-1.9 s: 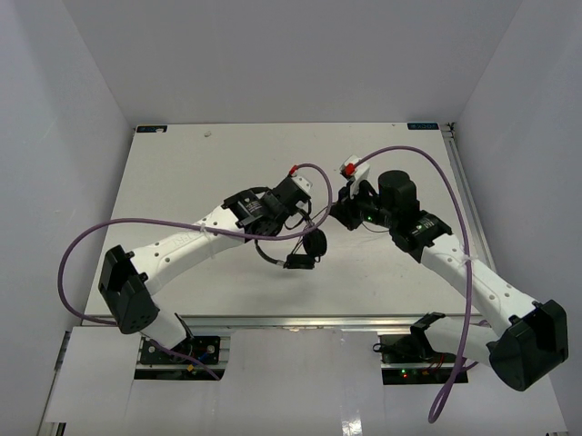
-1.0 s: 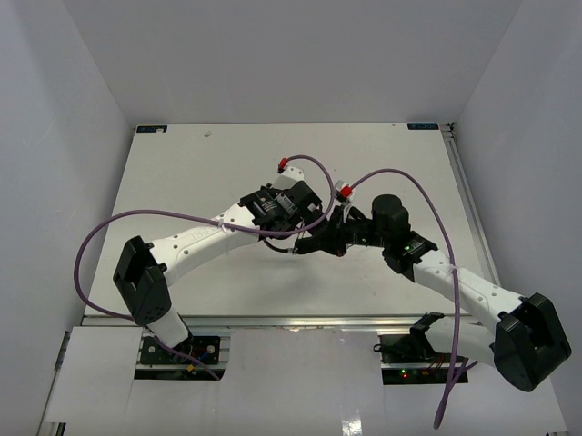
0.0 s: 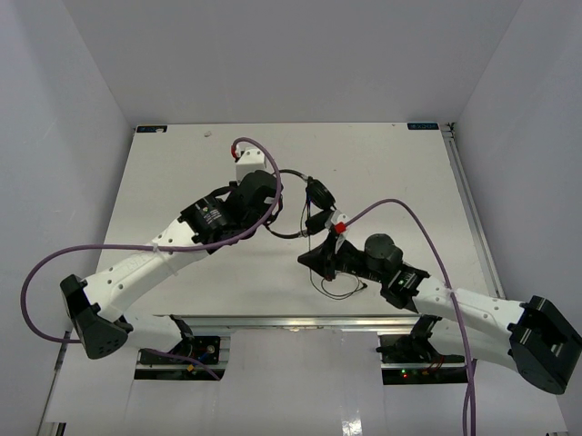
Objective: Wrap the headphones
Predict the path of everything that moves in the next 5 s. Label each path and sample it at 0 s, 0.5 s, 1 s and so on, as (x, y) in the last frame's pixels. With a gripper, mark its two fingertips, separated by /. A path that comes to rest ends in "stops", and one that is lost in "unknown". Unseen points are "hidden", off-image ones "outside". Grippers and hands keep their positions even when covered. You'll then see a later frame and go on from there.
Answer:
black wired headphones: (297, 204) (296, 202) (293, 197) (288, 193) (279, 192) (292, 246) (292, 263) (288, 261) (287, 249) (291, 238) (294, 217)
robot's left gripper: (261, 202)/(263, 202) (257, 204)/(260, 204) (255, 200)/(257, 200) (252, 195)/(254, 194) (240, 192)/(242, 192) (271, 222)/(273, 223) (273, 247)/(274, 248) (265, 239)/(266, 240) (256, 232)/(257, 234) (256, 227)/(258, 227) (257, 213)/(259, 214)
robot's right gripper: (298, 258)/(298, 258) (296, 262)/(296, 262) (294, 265)/(294, 264) (293, 269)/(293, 269) (297, 271)/(297, 271) (309, 248)/(309, 248) (330, 212)/(330, 212) (327, 218)/(327, 218) (311, 233)/(311, 233) (295, 251)/(295, 251) (292, 274)/(293, 273)

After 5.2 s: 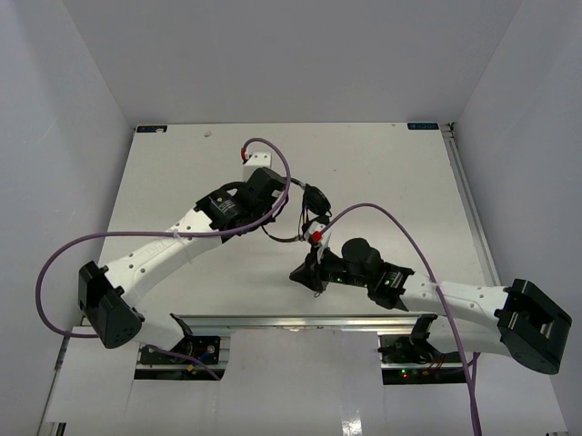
black wired headphones: (296, 210) (290, 203) (284, 197) (282, 200) (283, 235) (279, 270) (269, 254) (268, 244) (268, 240) (267, 235) (272, 223)
robot's left gripper: (260, 210)/(262, 210) (254, 204)/(256, 204) (248, 198)/(250, 198) (249, 198)/(251, 198) (267, 226)/(268, 227) (264, 244)/(266, 246) (248, 222)/(249, 224) (245, 209)/(246, 210) (243, 208)/(244, 210) stops
robot's right gripper: (289, 276)/(290, 274) (294, 283)/(295, 282) (291, 284)/(291, 284) (292, 282)/(292, 282) (300, 267)/(300, 267) (307, 251)/(307, 251) (305, 249)/(305, 249) (298, 238)/(298, 238) (296, 235)/(296, 235) (289, 234)/(289, 234) (283, 230)/(283, 230)

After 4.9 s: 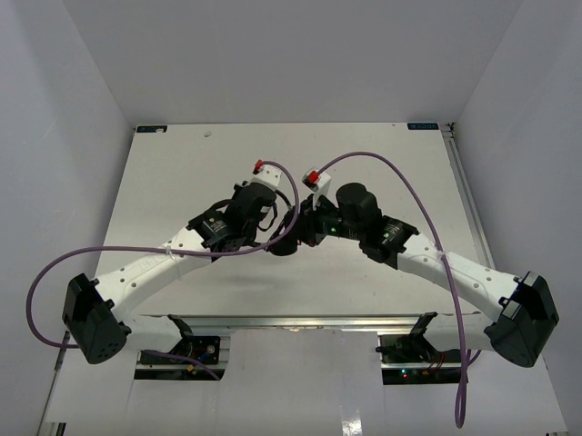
black wired headphones: (271, 223) (278, 223) (280, 218) (282, 216) (282, 215) (282, 215) (282, 216) (282, 216) (280, 219) stops
robot's left gripper: (238, 204)/(240, 205) (244, 214)/(246, 215) (244, 214)/(247, 214) (246, 212)/(248, 212) (245, 212)/(247, 212) (245, 212)/(247, 212) (244, 212)/(247, 212) (245, 212)/(247, 213) (244, 214)/(247, 214) stops
robot's right gripper: (285, 230)/(285, 230) (282, 230)/(282, 230) (284, 225)/(288, 223) (288, 227)/(295, 223) (294, 228)/(302, 224) (297, 230)/(305, 225) (297, 232)/(305, 227) (300, 231)/(302, 230) (289, 237)/(289, 237) (282, 242)/(282, 242) (282, 240)/(282, 240)

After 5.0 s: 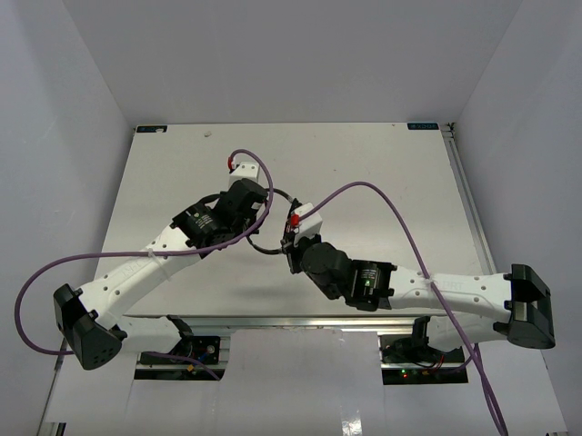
black wired headphones: (279, 222) (283, 217) (285, 211) (268, 192) (279, 192) (236, 171) (207, 176) stops
robot's left gripper: (246, 218)/(248, 218) (248, 216)/(250, 216) (252, 211)/(254, 211) (236, 197)/(238, 197) (254, 201)/(256, 200) (207, 181)/(208, 180) (186, 195)/(188, 194) (183, 196)/(194, 188) (165, 181)/(185, 163) (221, 198)/(244, 203) (234, 239)/(252, 244)
robot's right gripper: (282, 240)/(283, 239) (284, 239)/(296, 233) (305, 237)/(318, 229) (332, 250)/(346, 242) (358, 246)/(372, 241) (359, 247)/(375, 242) (361, 247)/(378, 242) (361, 247)/(378, 242) (359, 248)/(376, 242) (344, 252)/(363, 245) (315, 262)/(346, 247)

